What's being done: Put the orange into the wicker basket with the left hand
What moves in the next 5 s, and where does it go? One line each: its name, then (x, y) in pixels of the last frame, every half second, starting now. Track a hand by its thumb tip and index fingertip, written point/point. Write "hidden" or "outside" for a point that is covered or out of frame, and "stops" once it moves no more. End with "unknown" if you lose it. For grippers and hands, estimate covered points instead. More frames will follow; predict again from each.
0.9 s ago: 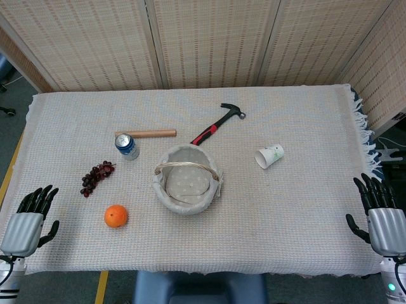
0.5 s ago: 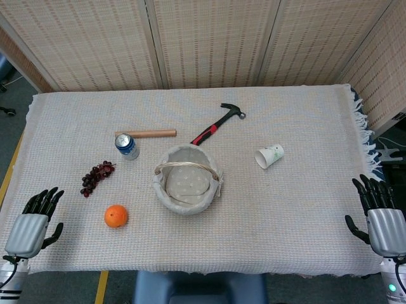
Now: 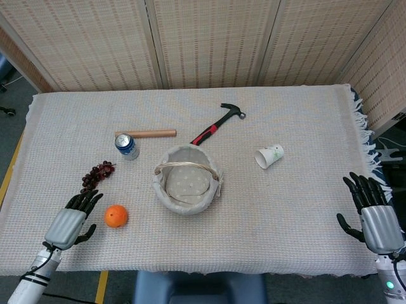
orange: (116, 216) (116, 216) (116, 216) (115, 215) (109, 198) (131, 187) (156, 183) (161, 175) (164, 180) (176, 187) (181, 190)
left robot hand: (95, 225)/(102, 194) (116, 229)/(126, 199) (119, 229)/(129, 201) (120, 225)/(127, 204) (116, 207)/(120, 188) (138, 197)/(142, 177) (162, 192)/(167, 173) (167, 184)/(173, 166) (171, 189)/(176, 170) (183, 196)/(188, 176) (185, 200)/(190, 174)
right robot hand: (338, 214)/(344, 177) (345, 211)/(356, 174) (344, 210)/(354, 174) (342, 211)/(353, 174) (341, 212)/(351, 175) (341, 212)/(350, 175) (340, 212)/(348, 175) (338, 213)/(345, 176) (338, 213)/(344, 176) (340, 212)/(347, 175) (341, 212)/(349, 174)

